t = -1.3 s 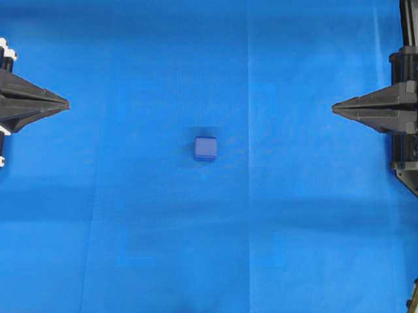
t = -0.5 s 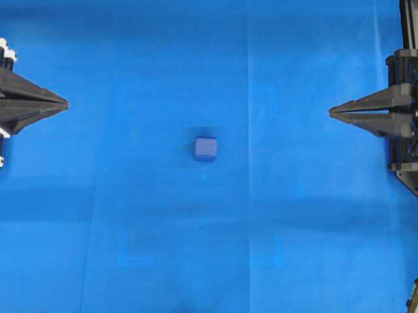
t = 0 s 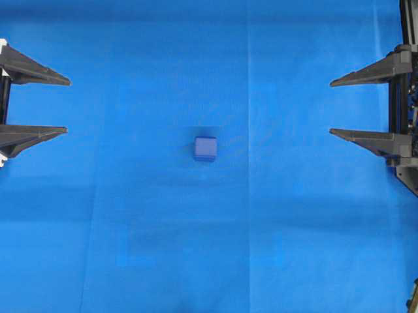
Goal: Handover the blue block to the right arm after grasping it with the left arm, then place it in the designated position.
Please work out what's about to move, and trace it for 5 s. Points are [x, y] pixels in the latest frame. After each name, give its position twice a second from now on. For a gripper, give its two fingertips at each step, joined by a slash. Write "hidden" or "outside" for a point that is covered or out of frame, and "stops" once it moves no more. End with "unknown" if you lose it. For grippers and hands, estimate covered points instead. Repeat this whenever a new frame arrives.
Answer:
left gripper: [71, 83]/[67, 130] [122, 83]/[121, 129] [174, 83]/[175, 128] [226, 83]/[228, 127] [216, 95]/[218, 136] [213, 101]/[214, 140] [213, 101]/[214, 140] [213, 102]/[214, 141] [212, 116]/[213, 152] [210, 128]/[211, 161] [209, 134]/[210, 163]
right gripper: [330, 84]/[329, 131] [329, 84]/[328, 131] [327, 84]/[326, 130] [326, 83]/[325, 130] [325, 83]/[324, 130] [325, 84]/[323, 130] [324, 84]/[323, 130] [323, 85]/[322, 130] [321, 86]/[320, 131] [318, 87]/[317, 132] [316, 88]/[315, 133]

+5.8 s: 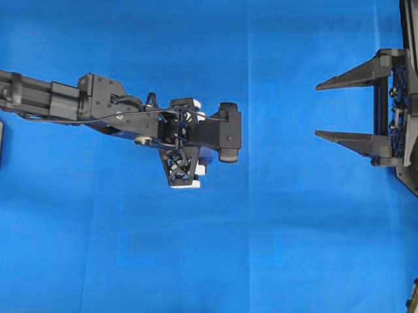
blue block: [203, 148] [204, 137] [206, 131] [206, 130] [206, 130] [206, 130] [206, 128] [202, 121] [185, 112] [179, 110] [178, 110]
left gripper: [207, 138]/[208, 160] [208, 124]/[209, 150] [210, 117]/[211, 144] [211, 116]/[212, 144] [211, 116]/[212, 144] [211, 115]/[212, 143] [212, 114]/[212, 143] [211, 107]/[212, 140] [198, 96]/[199, 133] [193, 95]/[194, 132] [192, 95]/[193, 132]

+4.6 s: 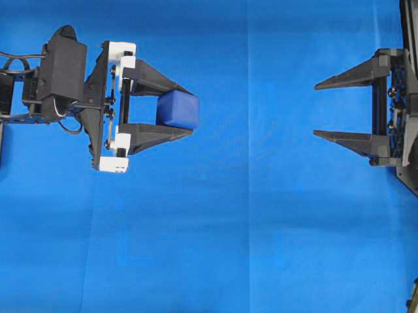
right gripper: [314, 87]/[313, 132] [314, 85]/[312, 132] [317, 87]/[311, 126] [320, 96]/[310, 121] [320, 100]/[310, 121] [320, 100]/[310, 121] [315, 102]/[305, 122] [293, 103]/[286, 124] [223, 105]/[225, 126] [172, 107]/[179, 126] [165, 107]/[173, 124]

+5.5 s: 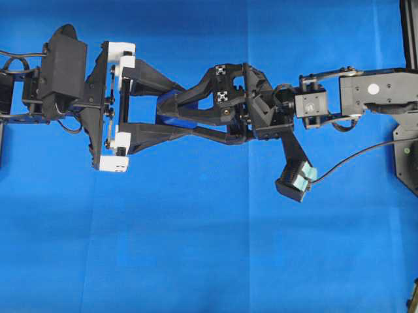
blue block: [177, 110] [177, 109] [177, 109] [227, 104] [256, 102] [273, 102] [280, 102] [283, 102] stops
right gripper: [157, 107]/[167, 122] [158, 106]/[168, 121] [159, 104]/[168, 121] [208, 99]/[216, 116] [239, 97]/[246, 116] [257, 86]/[262, 120] [265, 80]/[268, 124] [268, 82]/[270, 126] stops

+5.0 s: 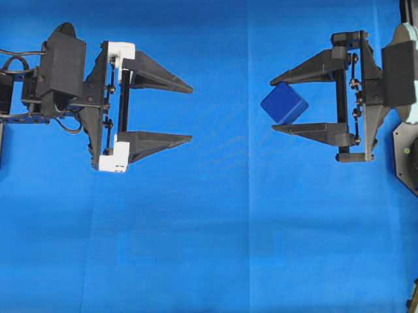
blue block: [284, 104] [293, 109] [302, 113] [302, 113] [302, 113] [302, 113] [288, 117] [245, 136] [224, 142] [211, 144] [199, 145]
right gripper: [270, 83]/[272, 127] [279, 90]/[280, 131] [289, 95]/[289, 134] [289, 95]/[289, 134] [289, 95]/[289, 134] [289, 95]/[289, 134] [275, 99]/[275, 137] [234, 120]/[234, 154] [214, 127]/[213, 159] [200, 130]/[200, 161] [189, 131]/[188, 161]

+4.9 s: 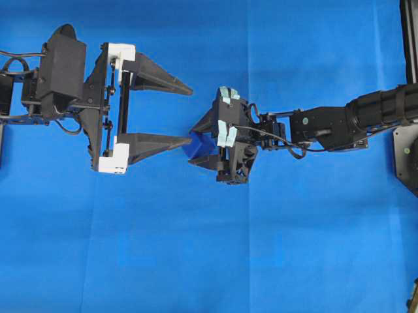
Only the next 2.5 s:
blue block: [199, 145] [207, 145] [220, 146] stops
right gripper: [189, 132]/[188, 162] [190, 130]/[187, 160] [194, 126]/[190, 158] [209, 115]/[206, 151] [236, 98]/[234, 139] [263, 81]/[263, 126]

